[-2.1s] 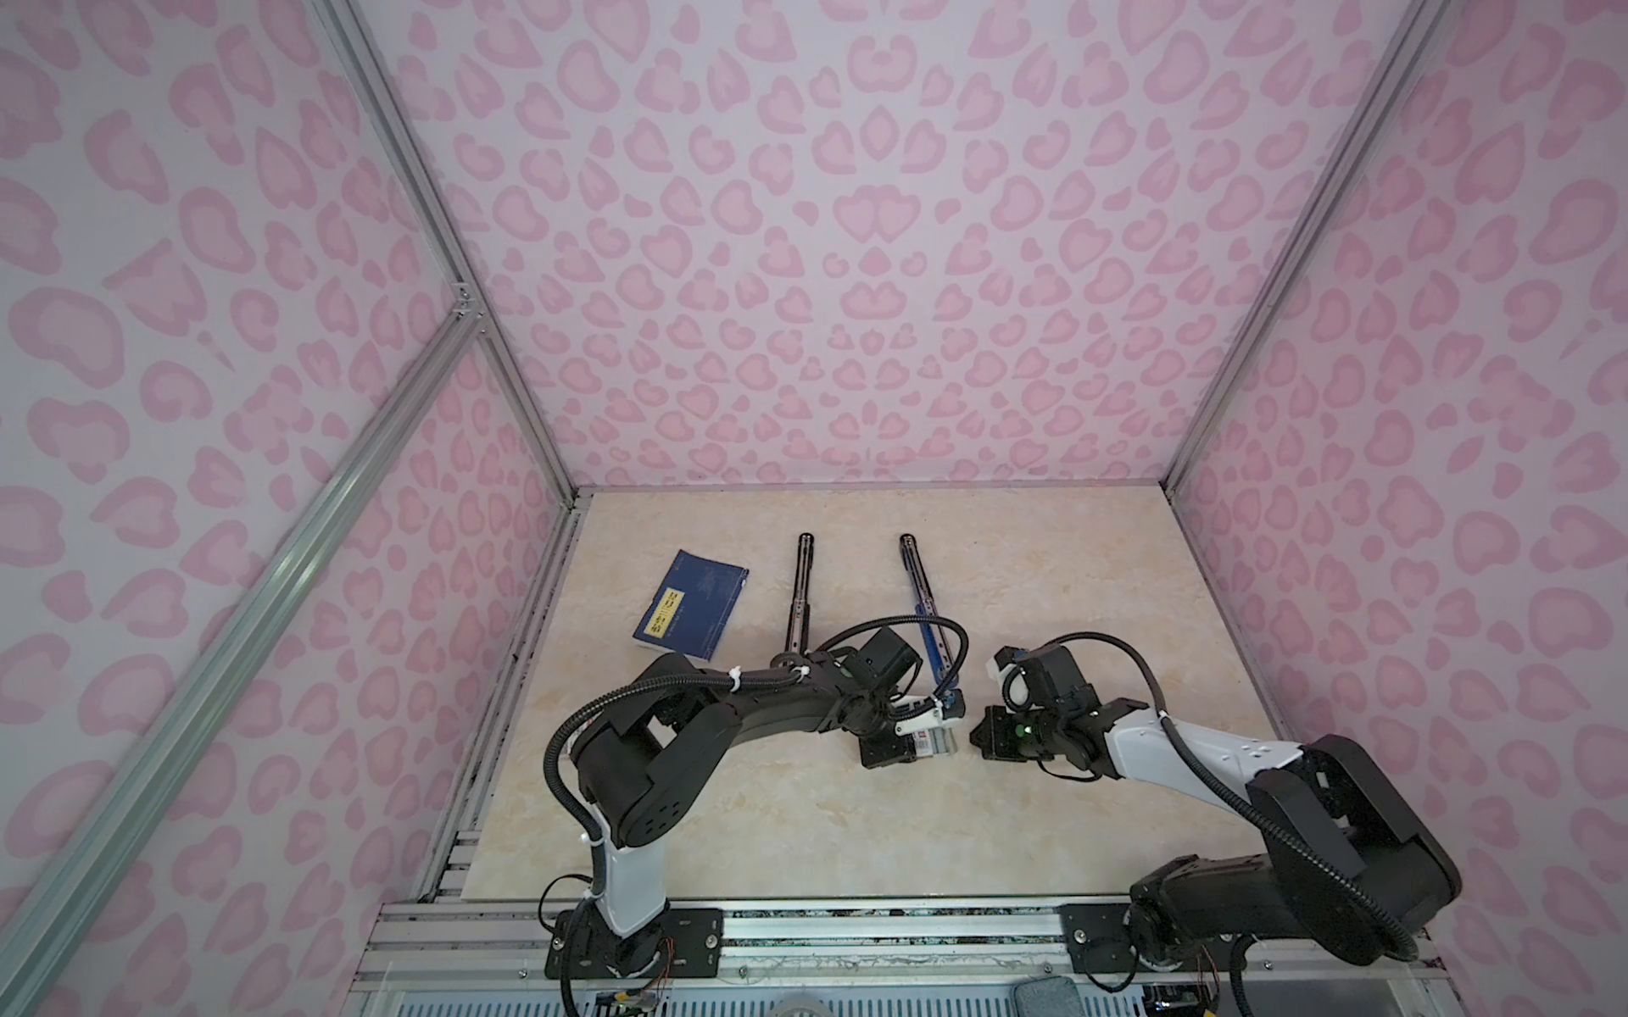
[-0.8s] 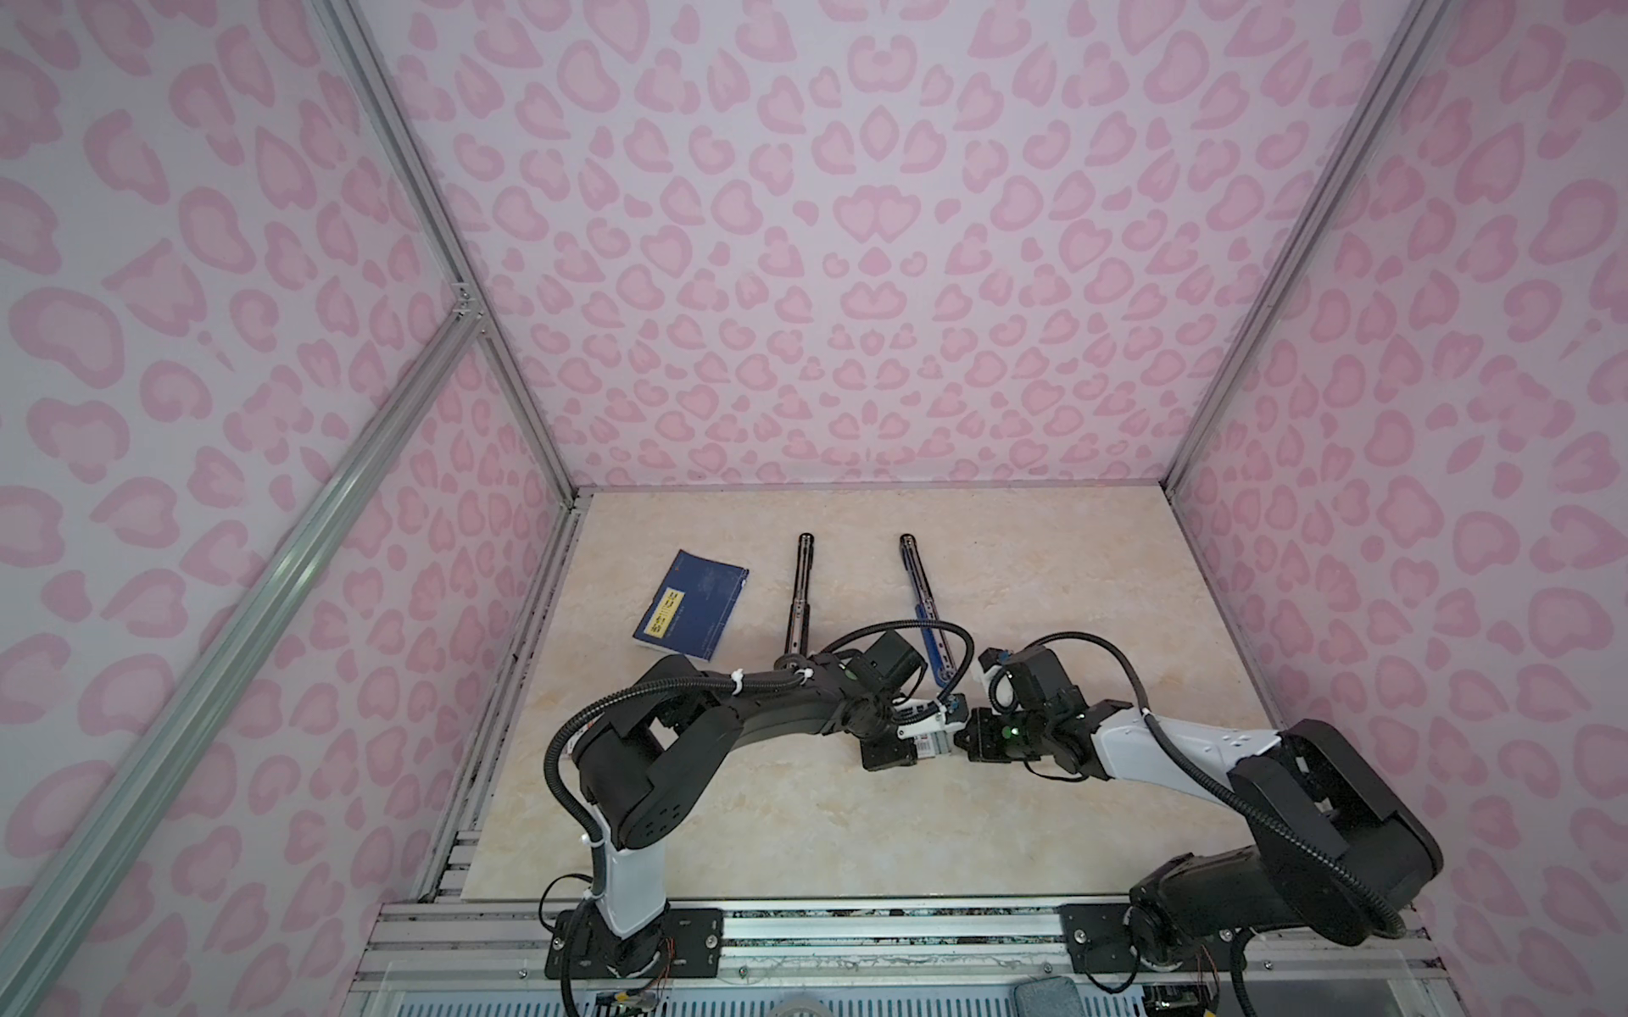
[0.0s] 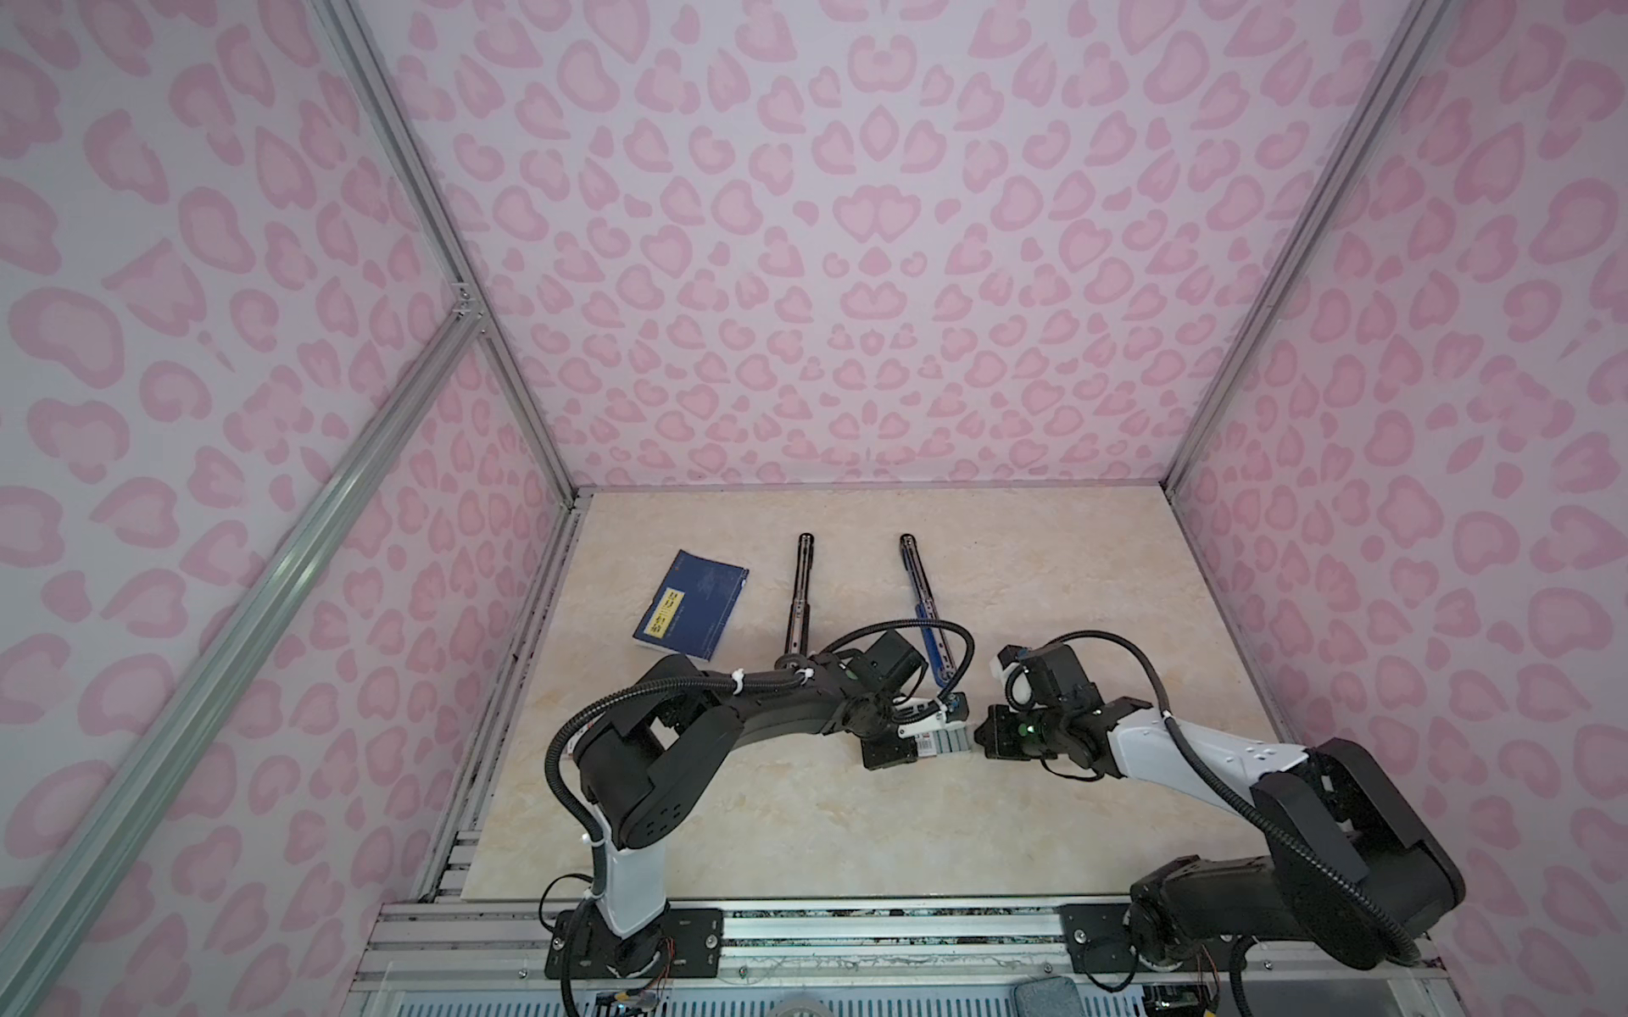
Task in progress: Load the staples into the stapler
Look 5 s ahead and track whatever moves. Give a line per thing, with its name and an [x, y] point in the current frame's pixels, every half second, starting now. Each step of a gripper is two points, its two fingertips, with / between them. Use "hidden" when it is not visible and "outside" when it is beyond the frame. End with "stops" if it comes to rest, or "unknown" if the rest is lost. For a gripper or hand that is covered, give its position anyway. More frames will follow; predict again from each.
tray of staples: [946, 740] [964, 737] [938, 742] [895, 742] stops
white staple box sleeve: [913, 742] [906, 740] hidden hidden [796, 750] stops
robot's left gripper: [906, 734]/[910, 760] [894, 731]/[901, 756] [835, 730]/[854, 749] [774, 737]/[808, 748] [791, 718]/[828, 720] [898, 723]/[908, 723] [920, 733]/[931, 733] [917, 742]/[928, 742] stops
robot's right gripper: [977, 737]/[978, 737] [997, 737]/[997, 737] [971, 742]/[972, 742] [925, 737]/[925, 737] [937, 732]/[951, 732] [980, 731]/[990, 731] [993, 742]/[1004, 742] stops

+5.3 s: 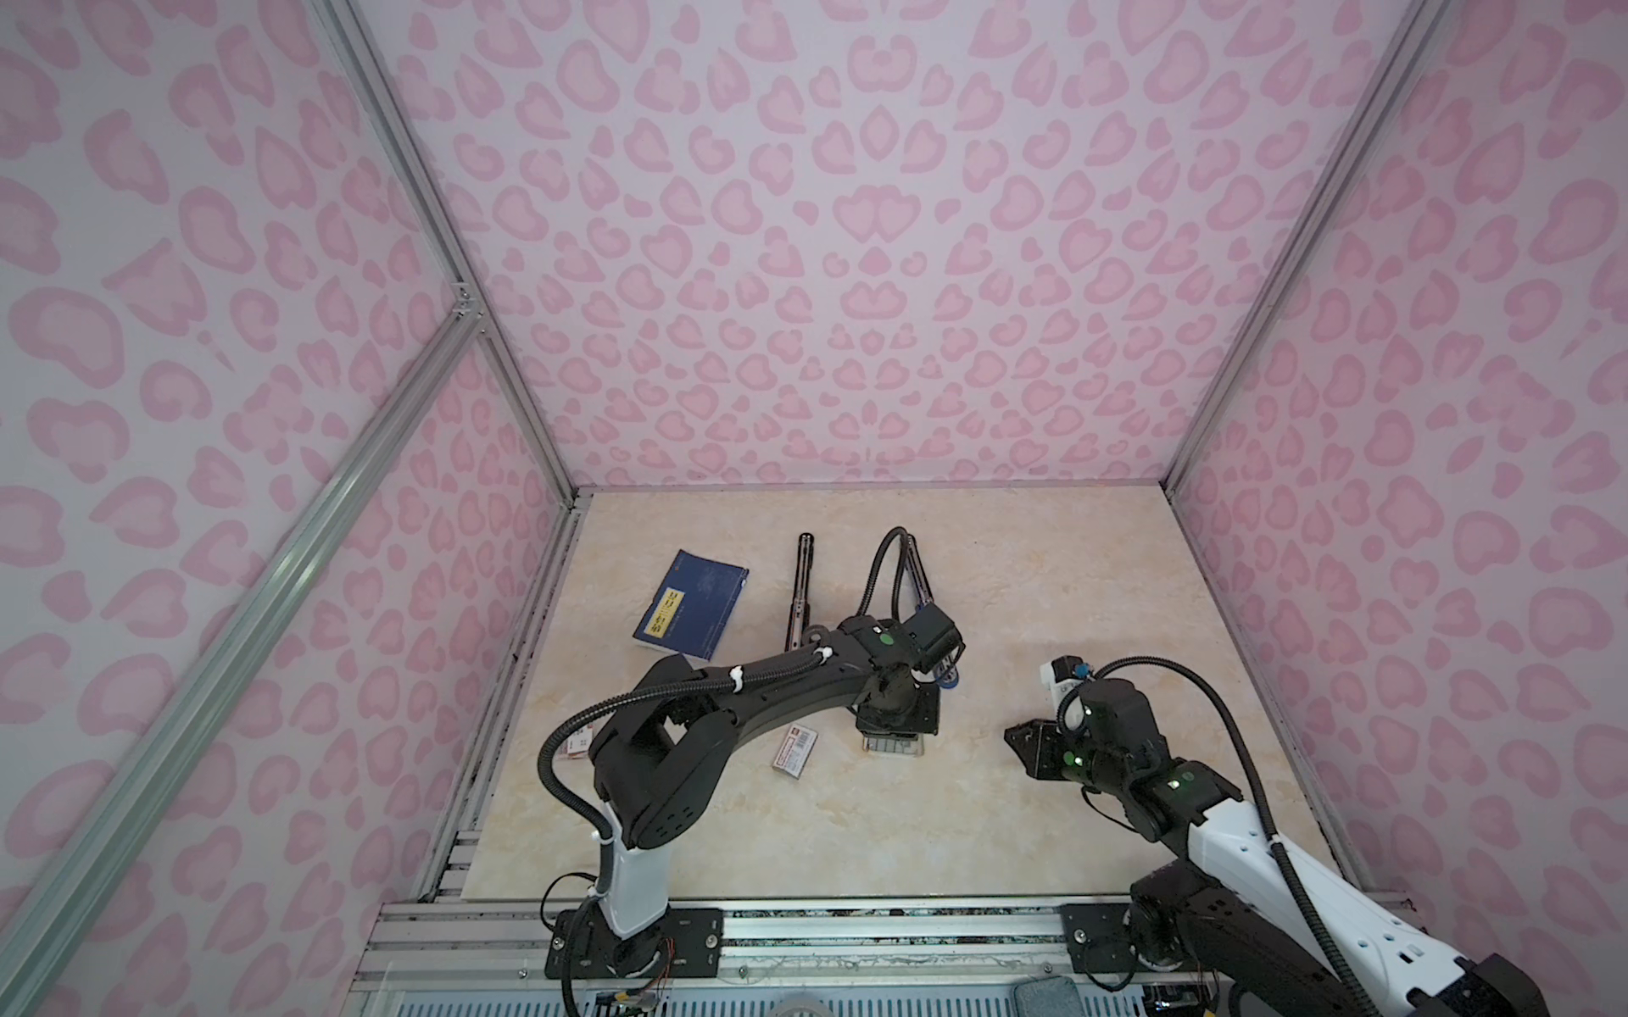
robot's left gripper: [913, 734]/[914, 734] [908, 665]/[908, 665] [916, 645]/[917, 645] [928, 651]/[928, 652] [934, 662]/[934, 662] [935, 662]/[935, 662] [934, 660]/[935, 660] [932, 658]/[936, 665] [873, 643]/[892, 657] [815, 666]/[854, 669] [853, 658]/[892, 668]
robot's right gripper: [1006, 735]/[1014, 736] [984, 669]/[996, 669] [964, 590]/[969, 589] [956, 631]/[952, 620] [944, 642]/[939, 631] [941, 645]/[937, 636] [938, 644]/[934, 638] [936, 644]/[934, 641] [951, 620]/[951, 618] [942, 601]/[945, 600] [937, 593]/[941, 593]

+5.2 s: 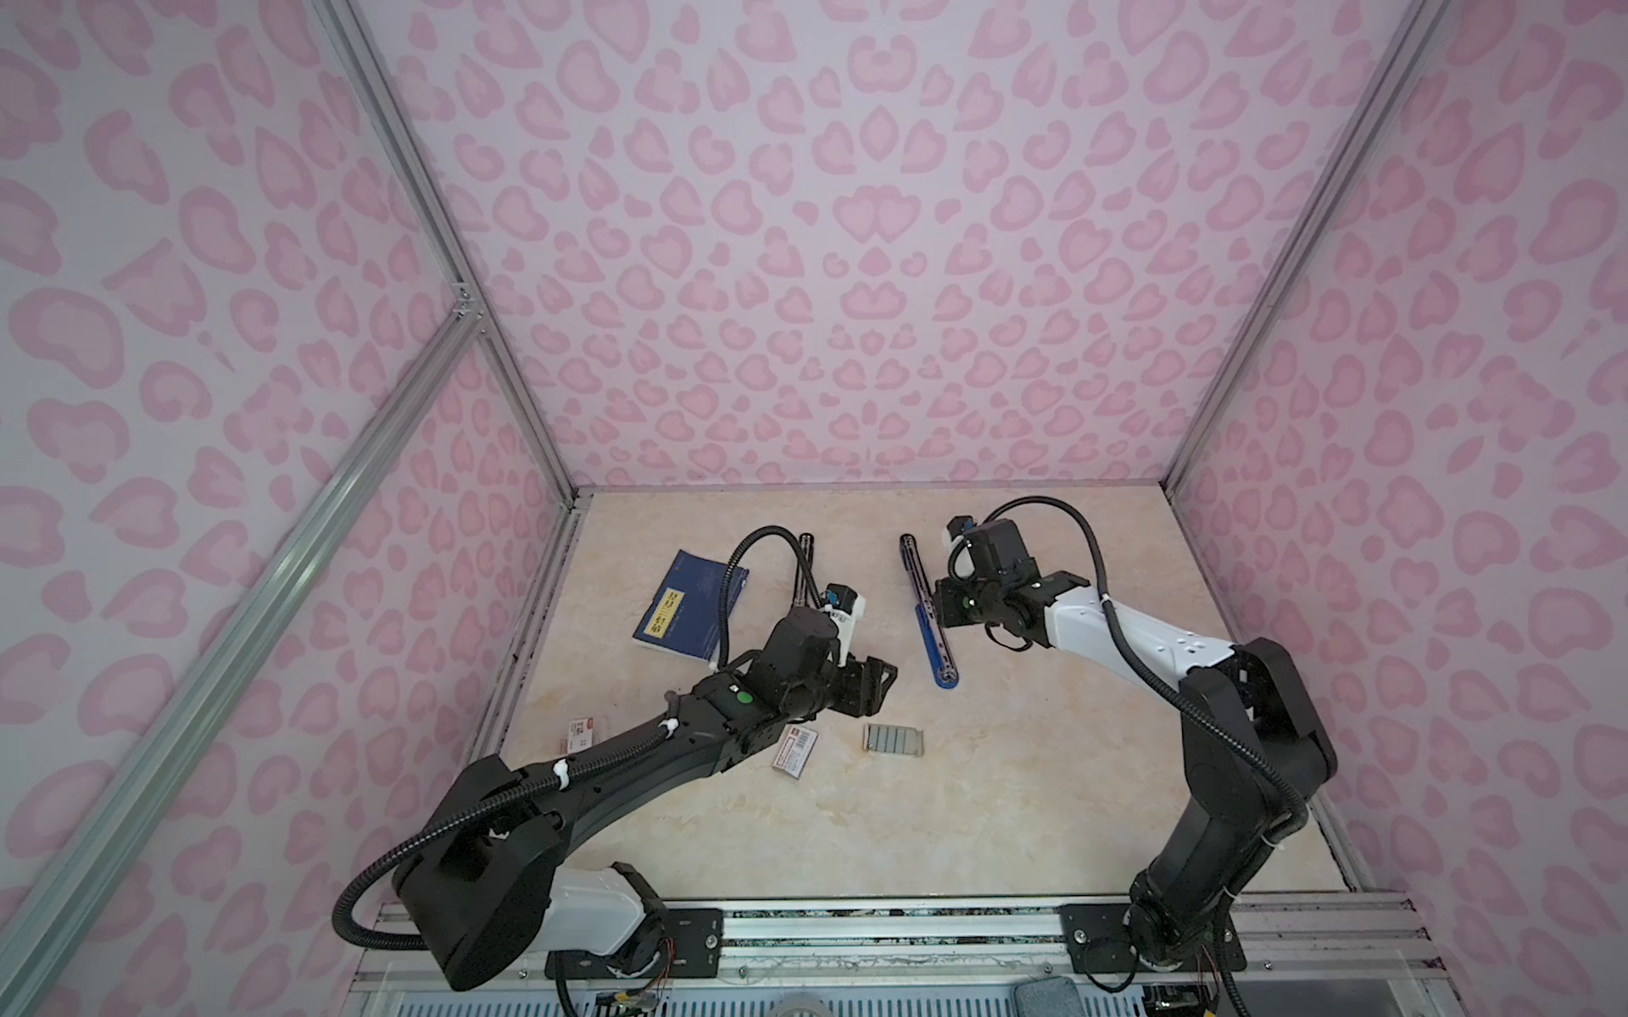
robot's right gripper: [935, 599]/[939, 599] [930, 597]/[934, 597] [927, 598]/[931, 597] [929, 602]/[933, 602] [932, 612]/[936, 612] [921, 602]/[937, 599] [918, 615]/[932, 612] [917, 610]/[932, 607] [925, 626]/[937, 623] [924, 626]/[936, 623] [931, 642]/[943, 640]

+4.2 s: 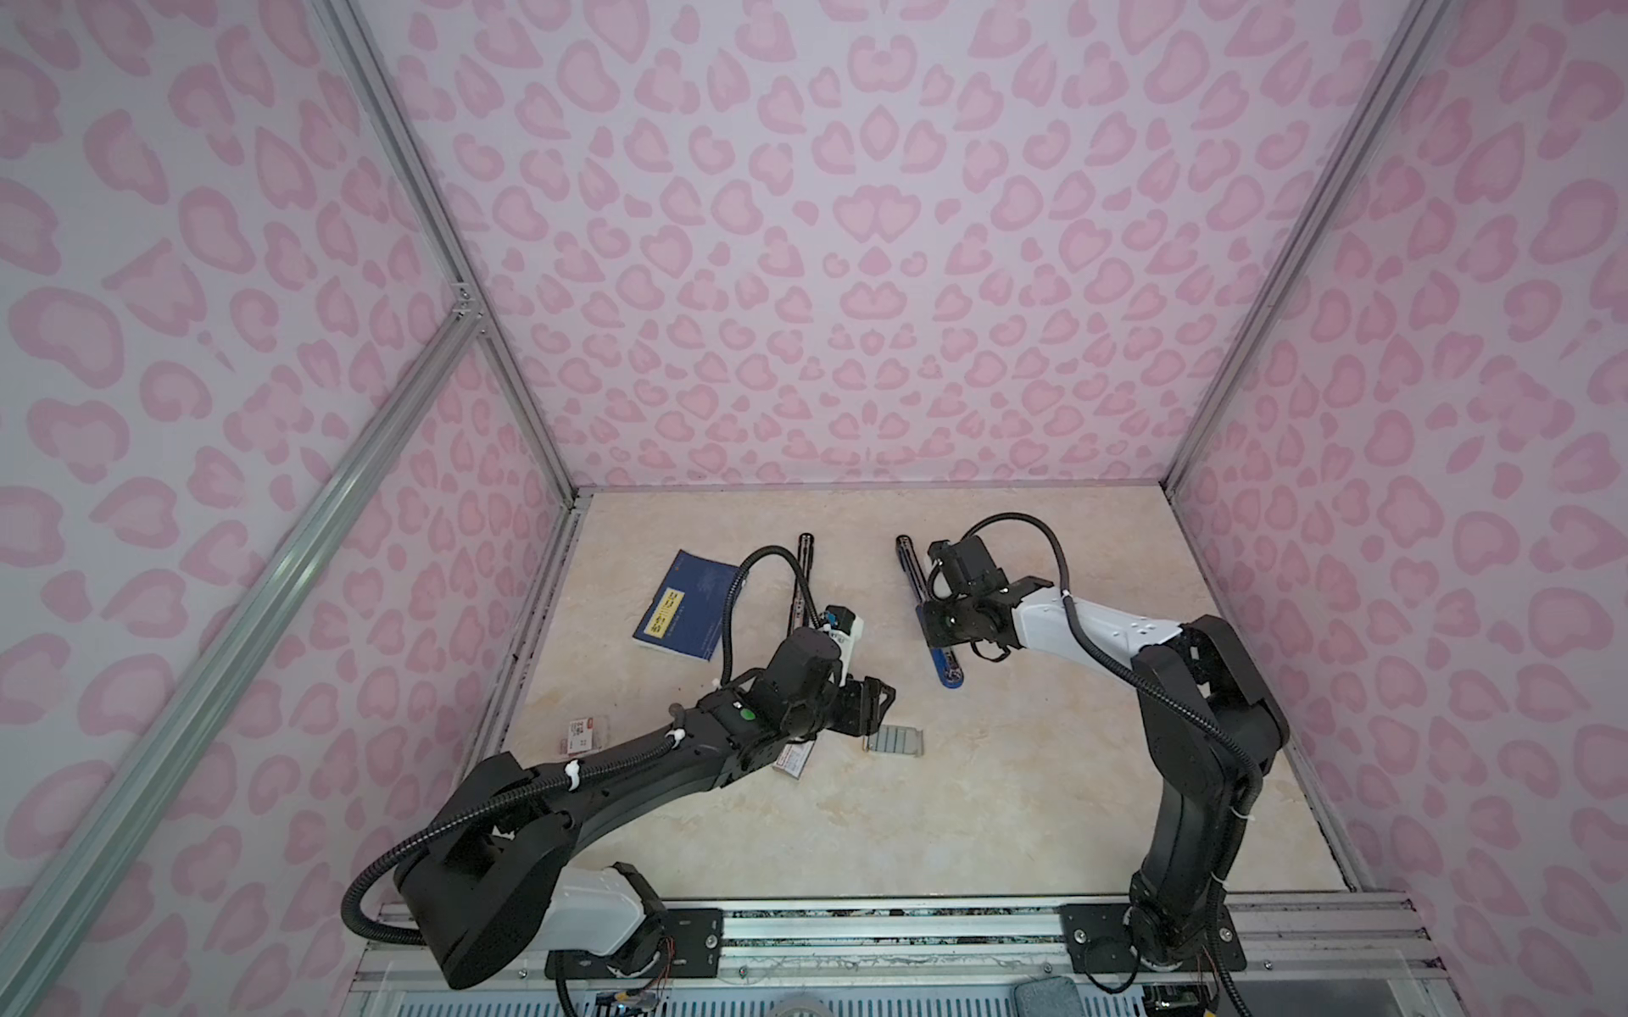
robot's right gripper: [924, 626]/[939, 623] [927, 636]/[939, 634] [930, 638]/[944, 636] [947, 655]/[957, 653] [952, 667]/[958, 665] [950, 657]/[956, 656] [951, 656]/[957, 655] [950, 668]/[956, 666] [944, 654]/[950, 653] [932, 630]/[944, 628] [930, 641]/[940, 639]

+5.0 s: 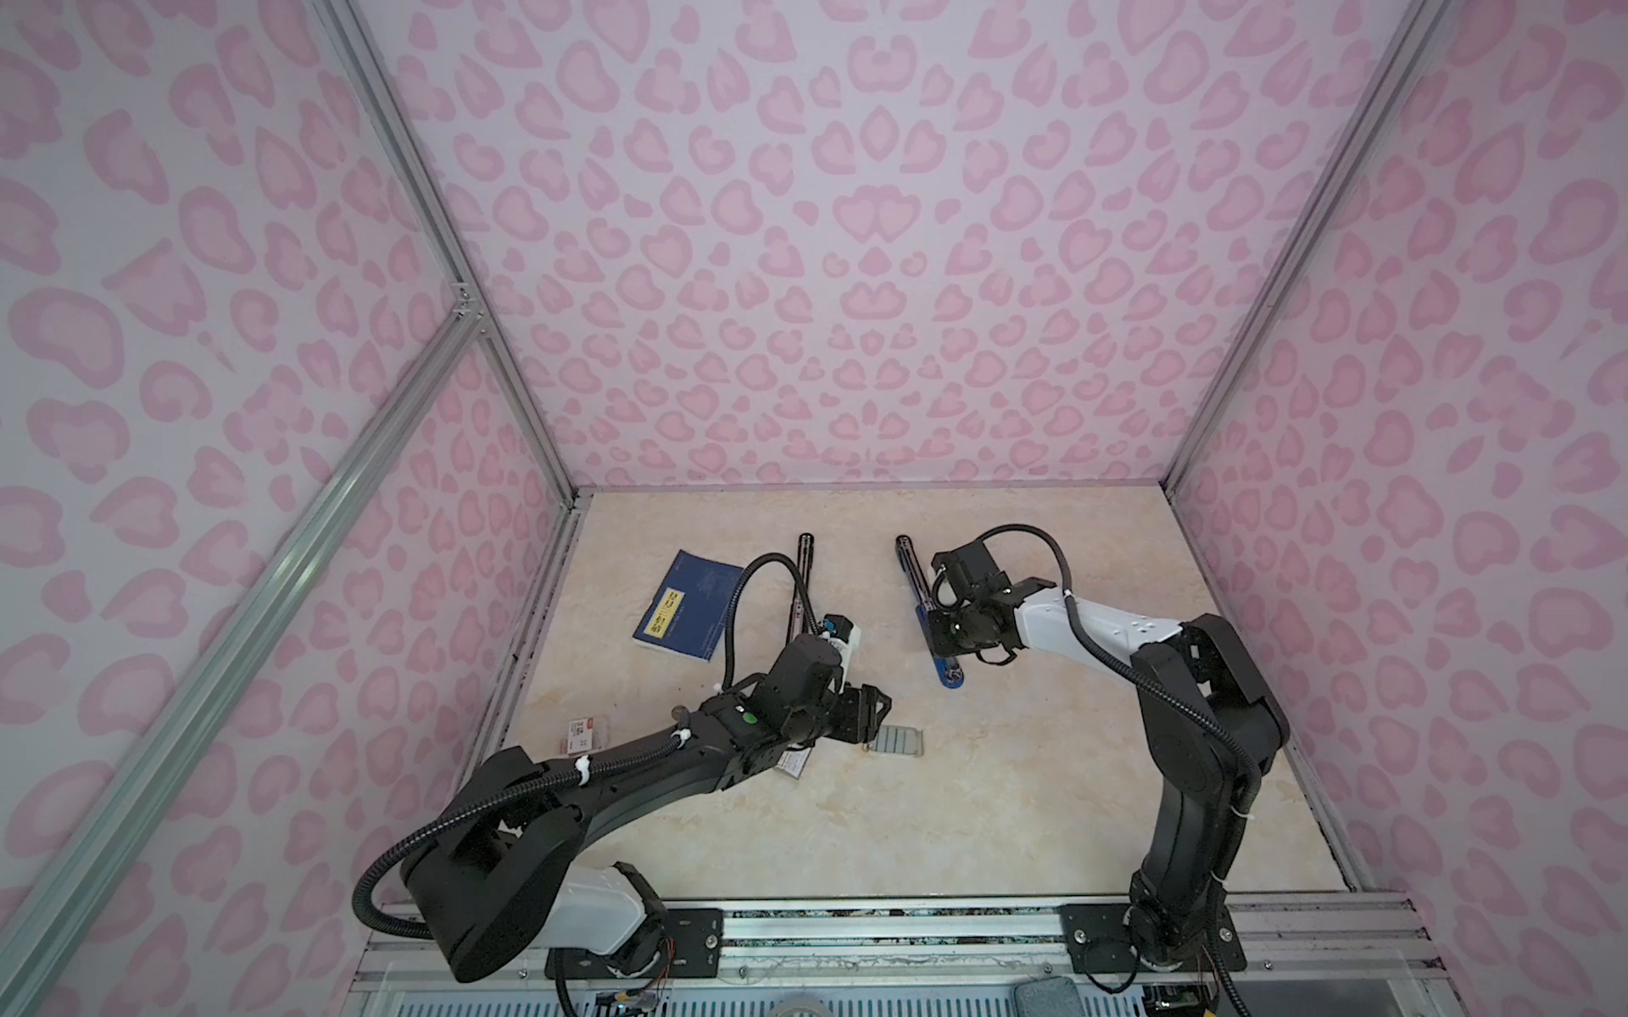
blue stapler: [928, 613] [928, 613] [926, 613] [919, 616] [916, 619] [916, 625] [918, 637] [920, 649] [923, 655] stops
robot's left gripper: [855, 697]/[891, 705] [855, 697]/[891, 704] [854, 692]/[891, 699] [846, 657]/[889, 661] [894, 613]/[935, 622] [908, 607]/[933, 616] [929, 645]/[945, 657] [898, 643]/[922, 666] [940, 611]/[966, 630] [955, 620]/[967, 630] [964, 625]/[974, 634]
robot's right gripper: [930, 641]/[940, 639] [934, 645]/[949, 643] [961, 650]/[970, 649] [918, 679]/[928, 677] [972, 684]/[988, 683] [998, 694]/[1015, 696] [1009, 685]/[1026, 689] [1007, 671]/[1025, 677] [1012, 647]/[1032, 657] [1009, 630]/[1026, 644] [1002, 609]/[1013, 626]

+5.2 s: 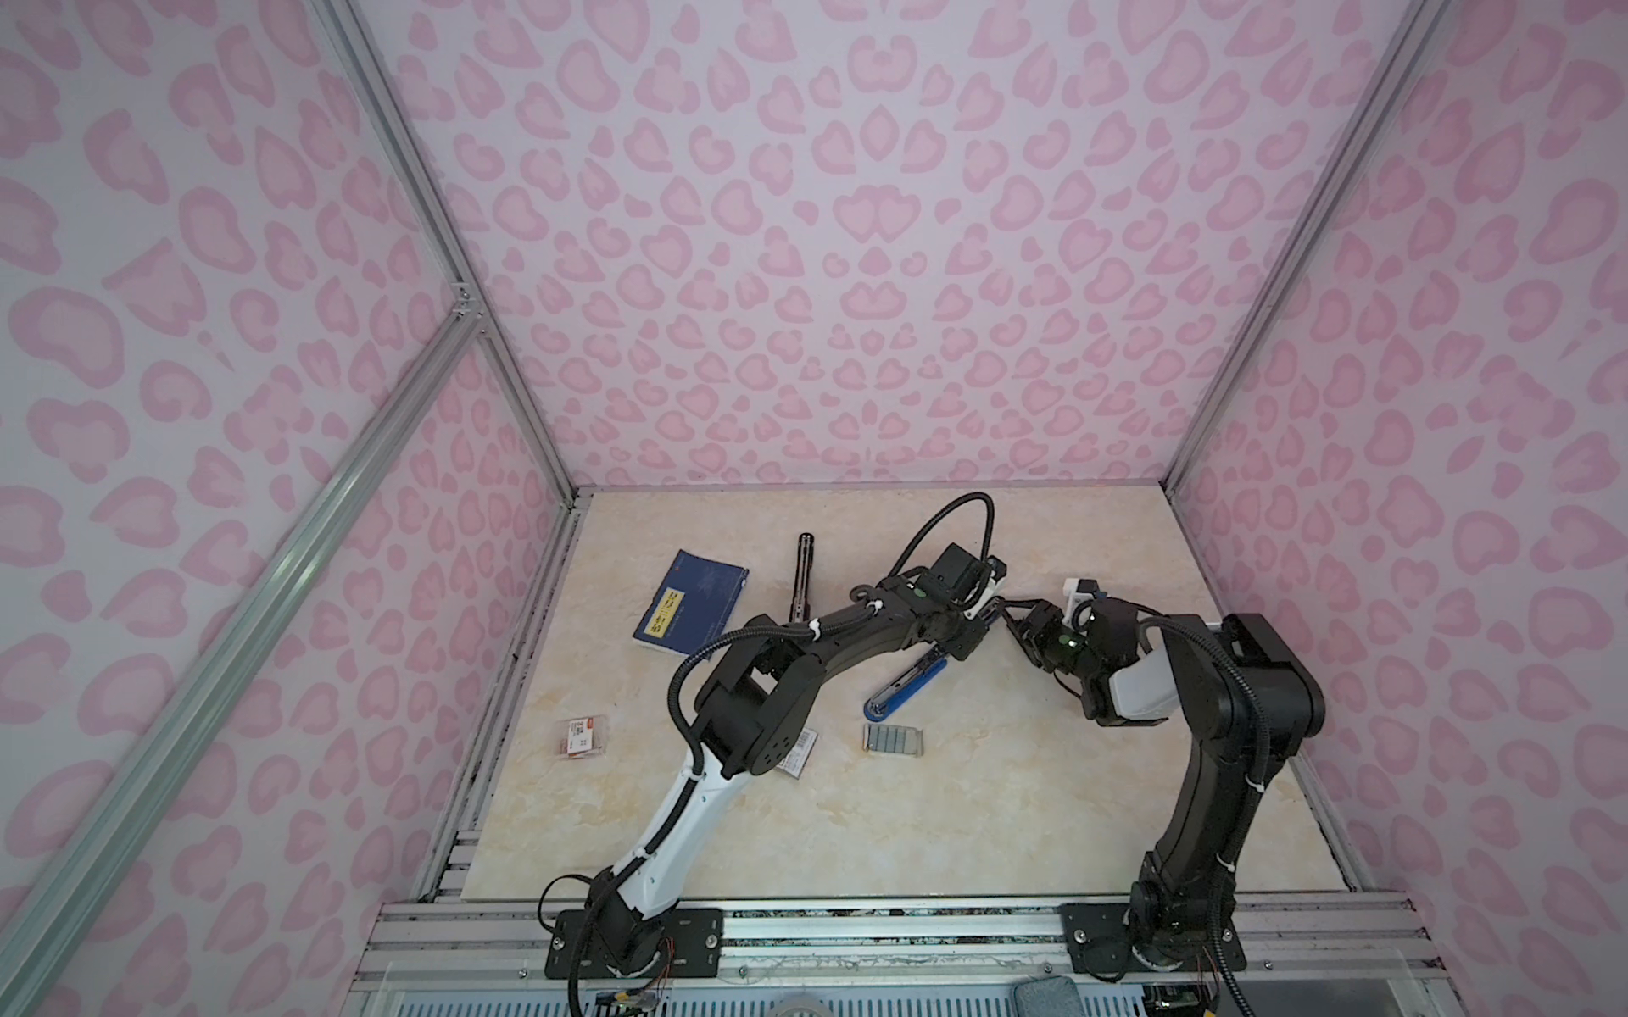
robot's left gripper: [965, 624]/[976, 634] [969, 627]/[980, 636] [967, 624]/[987, 641] [890, 659]/[914, 677] [858, 704]/[882, 721] [875, 702]/[895, 720] [880, 705]/[892, 715] [887, 704]/[895, 711] [888, 704]/[896, 710] [895, 688]/[903, 694] [898, 679]/[906, 685]
robot's right gripper: [1000, 605]/[1009, 622] [997, 592]/[1002, 608] [996, 596]/[998, 606] [996, 596]/[998, 606] [995, 594]/[997, 604] [995, 593]/[997, 603] [995, 593]/[997, 602] [1000, 585]/[1002, 593] [975, 579]/[986, 582] [954, 589]/[967, 588] [935, 604]/[950, 599]

